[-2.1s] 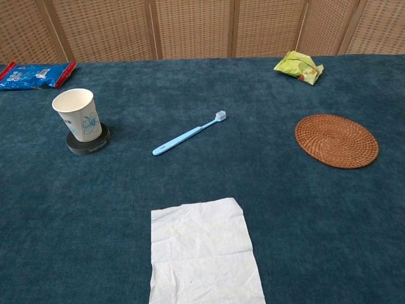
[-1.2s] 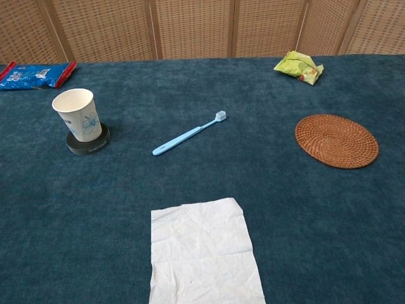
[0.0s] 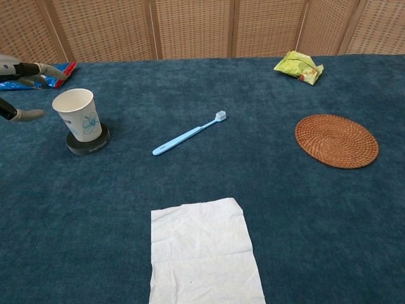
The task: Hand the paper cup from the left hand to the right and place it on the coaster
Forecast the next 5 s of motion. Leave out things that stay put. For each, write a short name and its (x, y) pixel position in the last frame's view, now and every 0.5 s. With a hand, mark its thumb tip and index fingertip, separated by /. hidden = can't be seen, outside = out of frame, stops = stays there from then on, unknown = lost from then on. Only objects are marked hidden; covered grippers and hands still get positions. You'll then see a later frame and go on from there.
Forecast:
white paper cup with blue flower print: (78, 115) (78, 114) (81, 111) (91, 100) (134, 77) (191, 79) (228, 95) (235, 117) (243, 123) stops
left robot hand: (44, 113)/(66, 78) (67, 117)/(88, 84) (79, 114)/(97, 84) (87, 99)/(104, 76) (128, 75)/(147, 50) (187, 77)/(208, 52) (227, 95)/(247, 71) (235, 120)/(256, 96) (248, 128)/(274, 92) (211, 74)/(238, 32) outside

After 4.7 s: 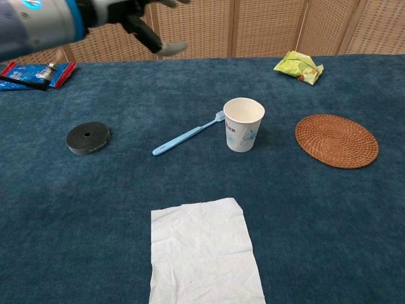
white paper cup with blue flower print: (243, 123) (243, 123) (243, 123) (243, 123) (241, 123) (241, 123) (243, 123) (246, 124) (270, 112) (312, 102) (335, 113)
right robot hand: outside (402, 117)/(365, 47) (306, 132)/(268, 78) (268, 128)/(236, 84) (263, 132)/(230, 91) (259, 133)/(226, 96) (256, 132)/(224, 99) (254, 130)/(228, 104) (273, 115)/(254, 95) (314, 105)/(294, 84) (337, 116)/(317, 97)

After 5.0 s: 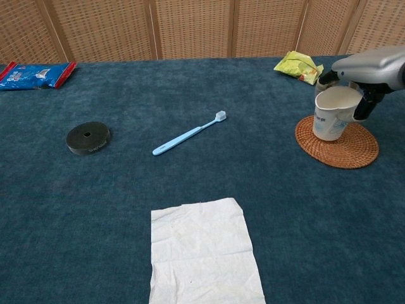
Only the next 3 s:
white paper cup with blue flower print: (335, 113) (341, 115) (339, 120) (342, 122) stops
right robot hand: (337, 116)/(317, 97) (346, 120)/(321, 100) (351, 124)/(320, 94) (361, 129)/(327, 96) (343, 101)/(316, 63) (396, 46)/(404, 0) outside

